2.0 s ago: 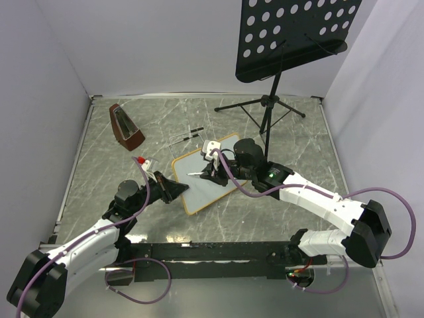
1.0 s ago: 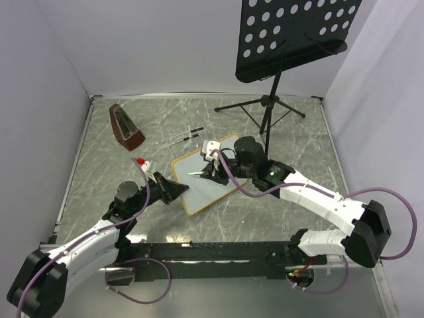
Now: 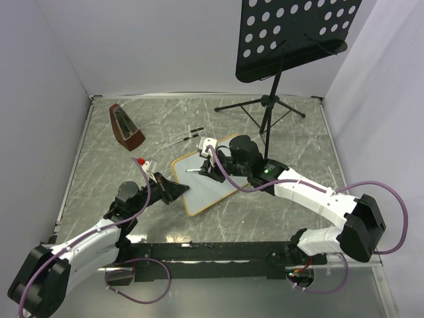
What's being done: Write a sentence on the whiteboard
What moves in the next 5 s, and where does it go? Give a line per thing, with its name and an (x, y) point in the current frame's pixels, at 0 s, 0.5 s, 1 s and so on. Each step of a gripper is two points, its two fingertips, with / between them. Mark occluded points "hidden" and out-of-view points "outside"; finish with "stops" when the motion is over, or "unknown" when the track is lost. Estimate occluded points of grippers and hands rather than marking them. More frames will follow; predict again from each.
robot's right gripper: (199, 171)/(200, 169) (200, 173)/(201, 171) (203, 180)/(203, 178) (202, 176)/(202, 174) (198, 171)/(199, 169) (198, 171)/(199, 169) (199, 175)/(200, 173) (199, 175)/(199, 173) (199, 174)/(199, 172) (201, 169)/(202, 167) (200, 165)/(201, 163)

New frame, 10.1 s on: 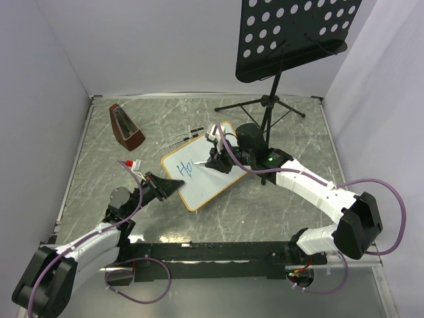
white marker pen: (206, 162) (209, 171) (206, 164) (204, 161) (207, 157) (208, 159) (207, 162) (206, 165) (208, 165) (212, 161) (213, 160)
robot's right gripper: (206, 164)/(207, 163) (209, 173)/(209, 171) (205, 165)/(206, 163) (204, 163)/(205, 161) (207, 158)/(208, 157) (208, 161)/(209, 159) (206, 165)/(207, 163) (205, 168)/(206, 166) (209, 164)/(210, 163) (214, 161)/(214, 159) (214, 161)/(215, 160)

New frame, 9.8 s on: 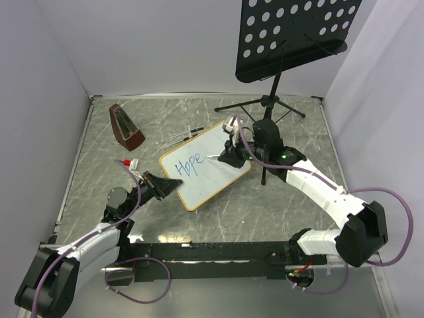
white marker pen: (219, 156) (223, 151) (222, 152) (222, 153) (222, 153) (222, 153) (223, 156) (225, 158) (224, 155) (225, 150) (227, 155)
robot's right gripper: (219, 157)/(220, 156) (225, 153)/(225, 152) (224, 154)/(225, 152) (223, 154)/(224, 152) (224, 155)/(225, 153) (224, 155)/(225, 153) (225, 156)/(225, 155) (226, 161)/(227, 159) (225, 156)/(226, 154) (225, 151)/(226, 150) (228, 157)/(229, 155)

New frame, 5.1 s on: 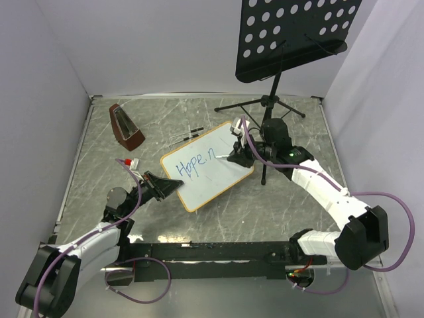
white marker pen: (228, 156) (227, 150) (230, 148) (230, 145) (228, 147) (230, 152) (231, 152) (232, 150) (233, 145) (233, 144) (234, 151)
robot's right gripper: (228, 158)/(229, 156) (228, 152)/(229, 150) (231, 150)/(232, 148) (230, 146)/(231, 144) (228, 149)/(229, 147) (229, 155)/(230, 154) (230, 154)/(231, 152) (231, 153)/(232, 151) (233, 147)/(234, 145) (232, 145)/(233, 144) (234, 153)/(235, 152)

